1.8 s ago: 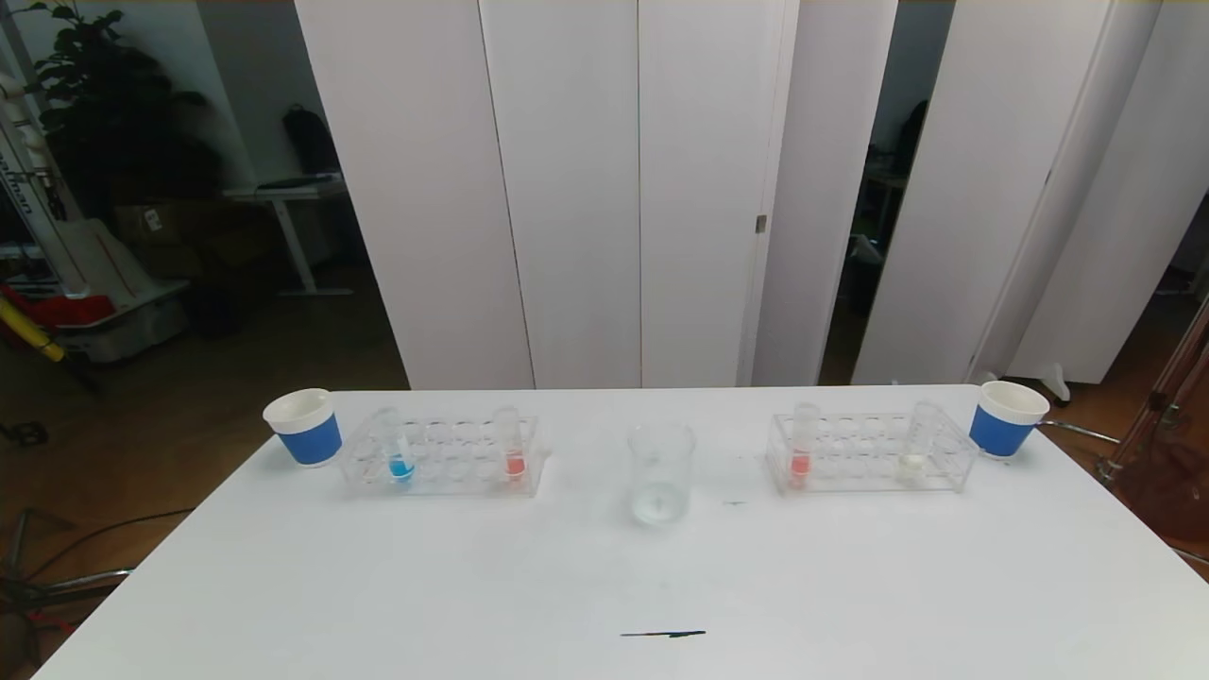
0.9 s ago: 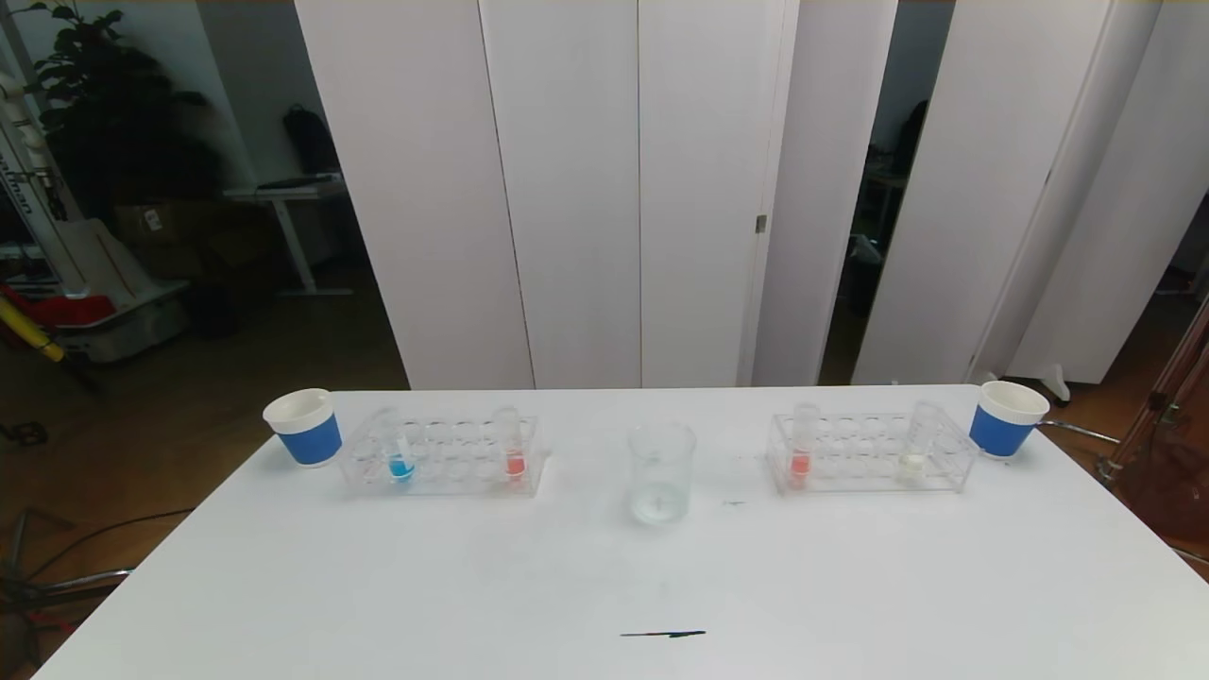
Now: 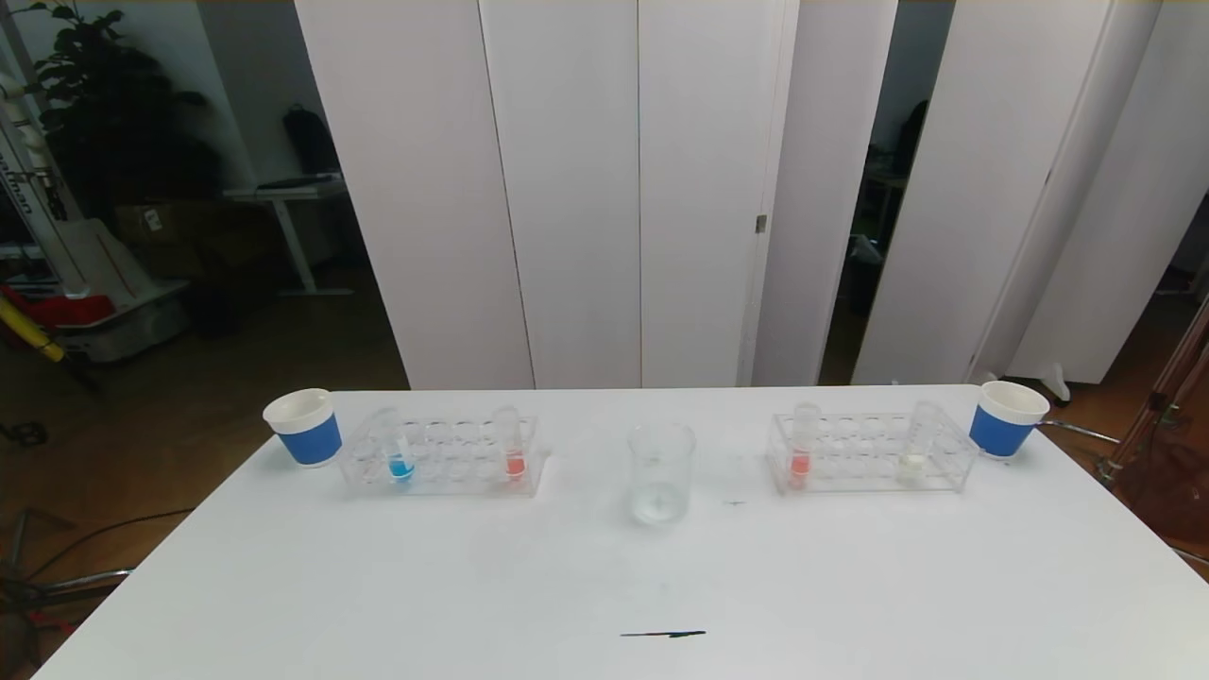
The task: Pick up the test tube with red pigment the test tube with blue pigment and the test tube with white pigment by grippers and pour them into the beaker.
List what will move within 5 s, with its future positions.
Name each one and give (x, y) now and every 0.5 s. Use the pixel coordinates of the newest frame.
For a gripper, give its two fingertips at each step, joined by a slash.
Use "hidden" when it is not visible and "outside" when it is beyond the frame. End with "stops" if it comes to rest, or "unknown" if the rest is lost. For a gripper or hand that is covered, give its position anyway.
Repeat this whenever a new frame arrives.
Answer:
right gripper: outside outside outside outside outside outside outside outside (943, 366)/(950, 362) (859, 410)/(866, 407) (814, 436)/(821, 434)

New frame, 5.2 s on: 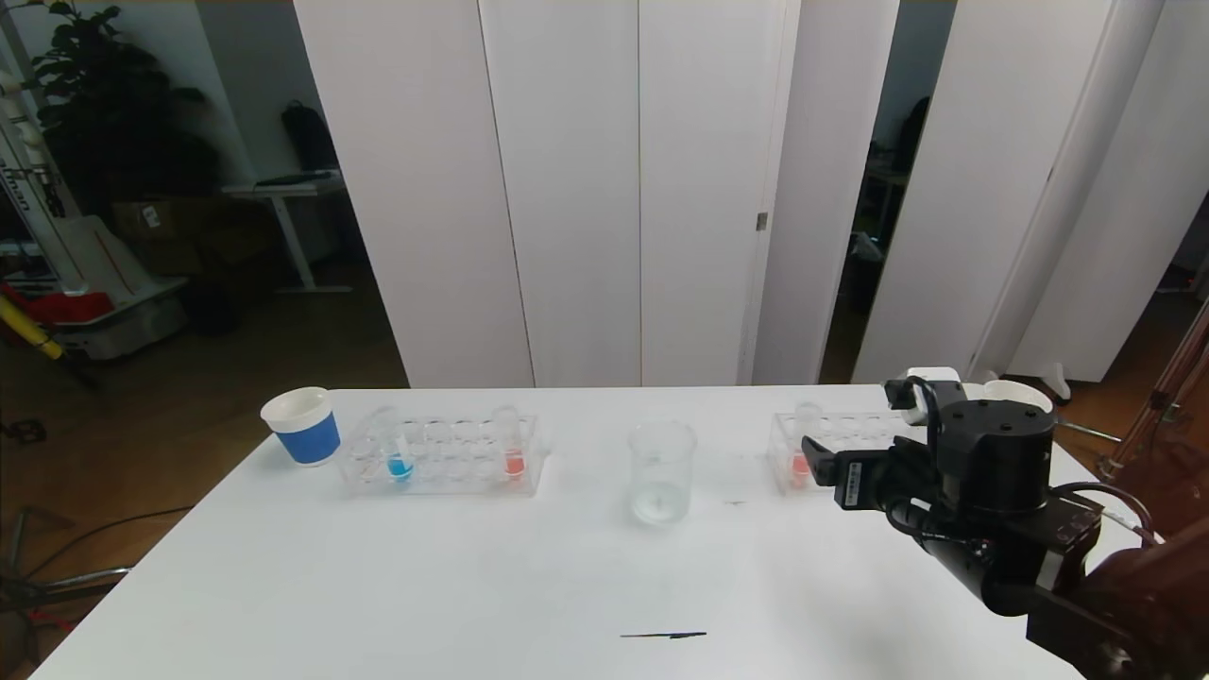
test tube with red pigment: (803, 446) (803, 446) (803, 446) (803, 446) (803, 446) (801, 445) (801, 440) (787, 394) (774, 348) (755, 312) (724, 311)
right gripper: (801, 442)/(808, 440) (781, 431)/(791, 430) (771, 430)/(810, 426) (762, 429)/(832, 423) (786, 423)/(822, 421) (784, 423)/(818, 421) (784, 417)/(818, 417) (770, 372)/(804, 372) (756, 327)/(790, 326) (735, 293)/(770, 289) (699, 301)/(737, 284)

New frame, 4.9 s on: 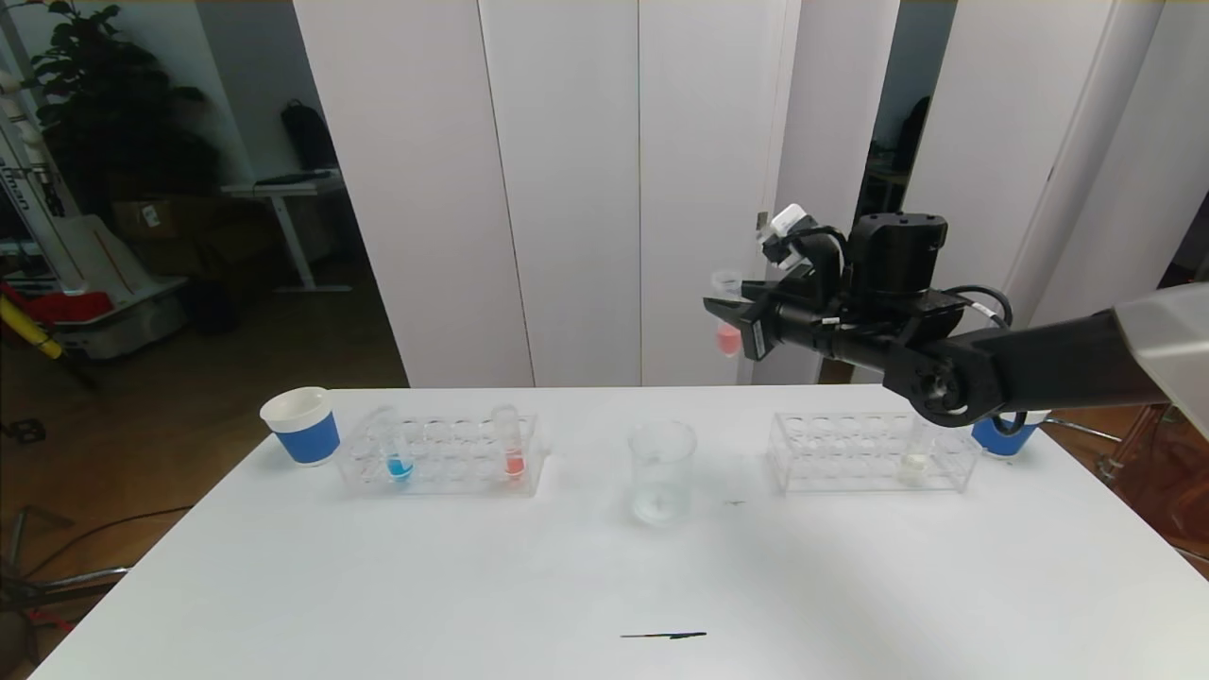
test tube with red pigment: (727, 314) (716, 304) (700, 312) (706, 330) (704, 334) (692, 333) (693, 342) (693, 342) (693, 339) (690, 335) (689, 327)
right gripper: (703, 302)/(741, 287) (689, 296)/(728, 276) (671, 319)/(703, 288) (680, 343)/(691, 309) (681, 347)/(686, 313) (677, 346)/(675, 312) (682, 359)/(676, 325) (684, 361)/(676, 329) (682, 358)/(674, 327) (680, 355)/(671, 325) (678, 349)/(669, 319)

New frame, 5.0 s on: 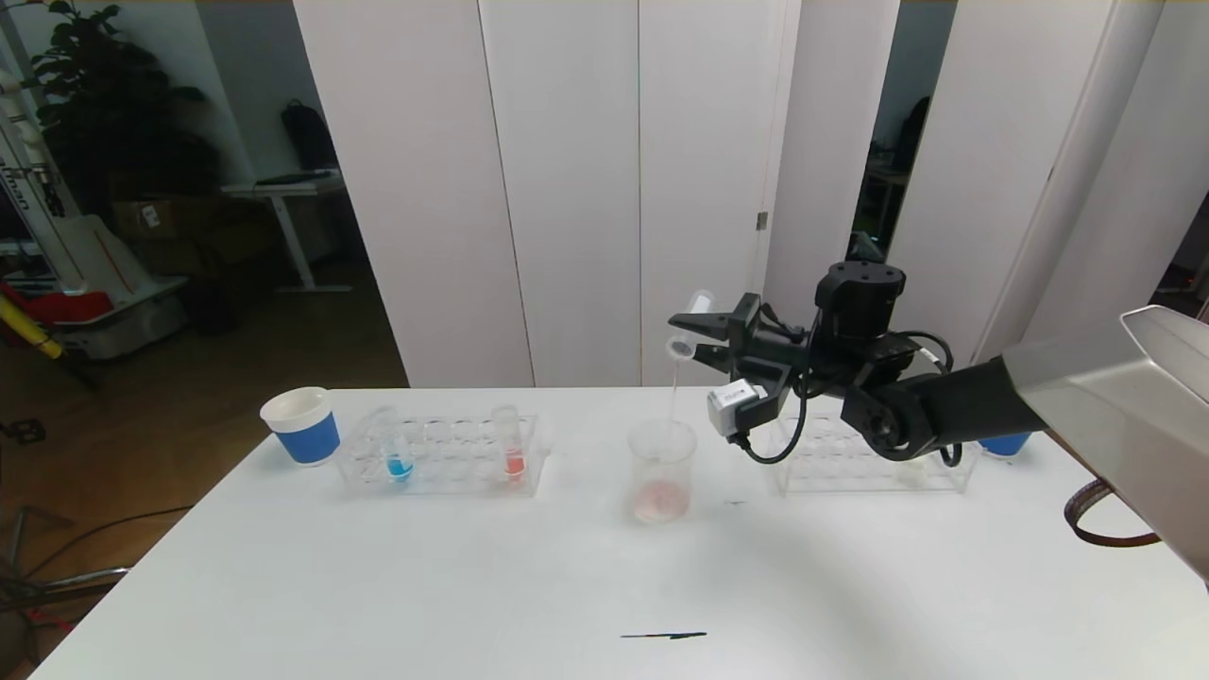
test tube with red pigment: (689, 327) (689, 323) (714, 289) (741, 254) (800, 233) (848, 271) (914, 273) (1052, 255) (1114, 266) (1072, 321) (1047, 363)
right gripper: (678, 349)/(669, 319) (678, 346)/(669, 317) (700, 307)/(700, 275) (724, 265)/(735, 230) (777, 229)/(814, 215) (825, 249)/(867, 249) (880, 238)/(927, 246) (1021, 228)/(1064, 235) (1087, 244)/(1127, 250) (1050, 300)/(1087, 305) (1027, 342)/(1062, 348)

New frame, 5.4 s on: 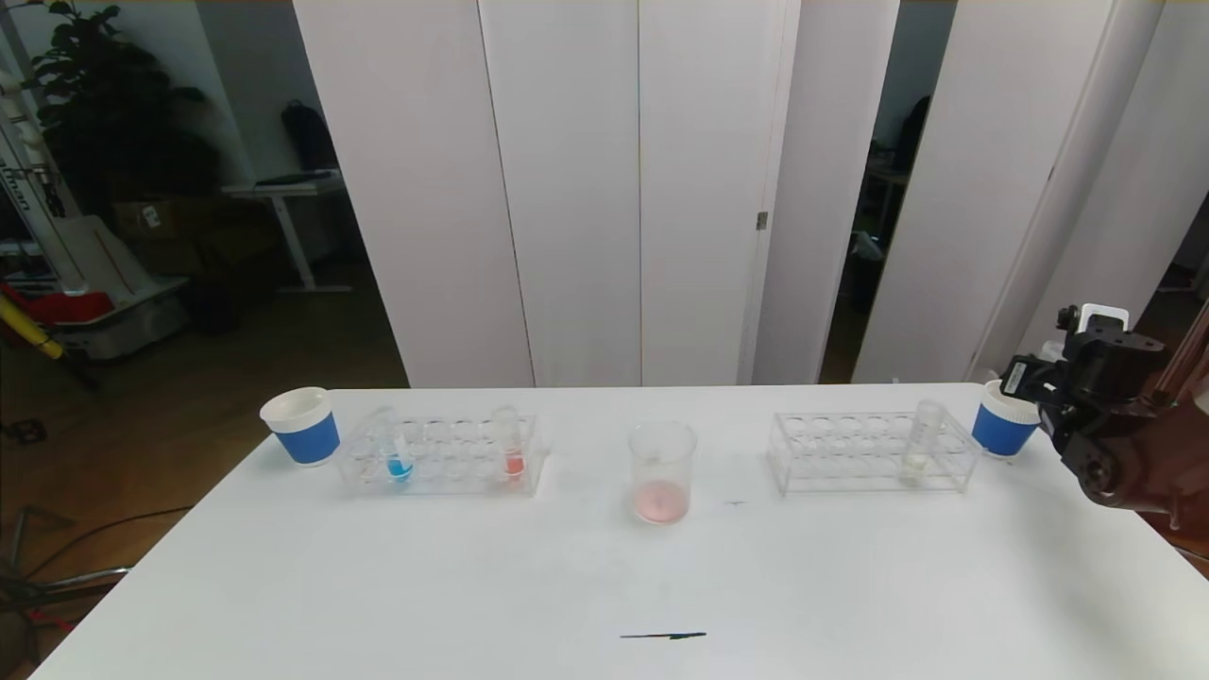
test tube with red pigment: (1031, 382) (1028, 387) (1011, 408) stops
right gripper: (1014, 361)/(1048, 366) (1010, 362)/(1047, 368) (994, 355)/(1062, 365) (1009, 337)/(1079, 346) (1060, 287)/(1120, 299) outside outside outside outside outside outside

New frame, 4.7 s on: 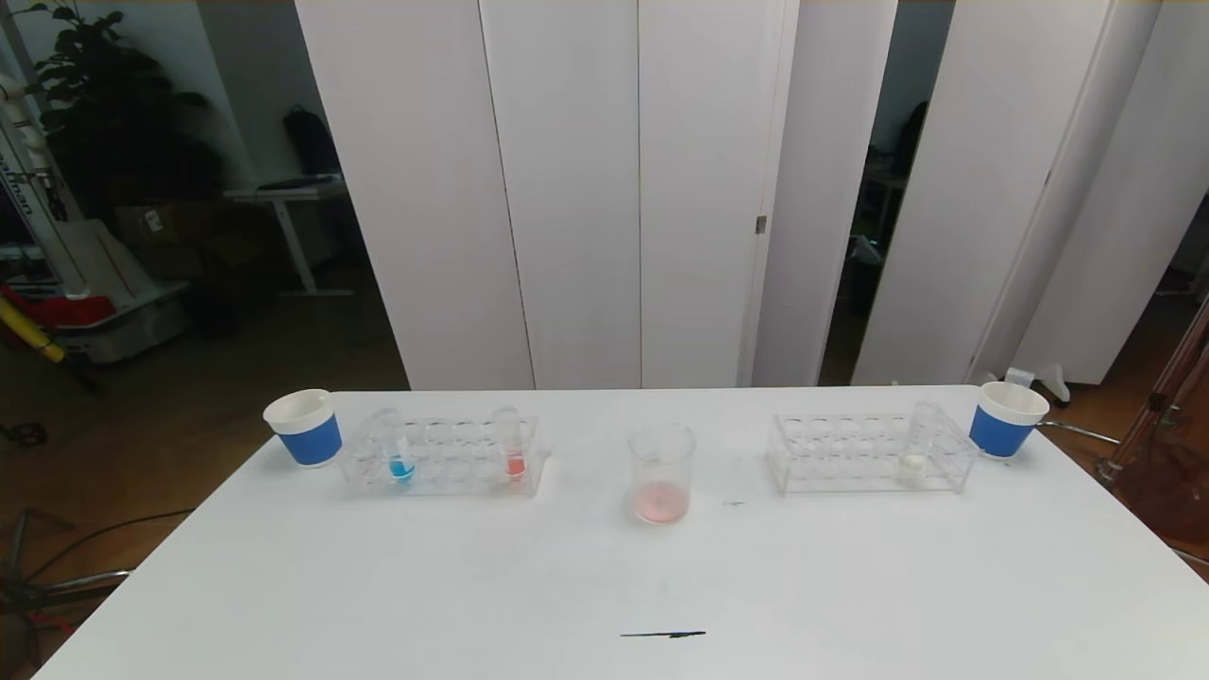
left gripper: outside outside outside outside outside outside (104, 342)/(111, 351) (292, 376)/(299, 383) (375, 439)/(381, 445) (402, 436)/(408, 441) (429, 423)/(435, 427)

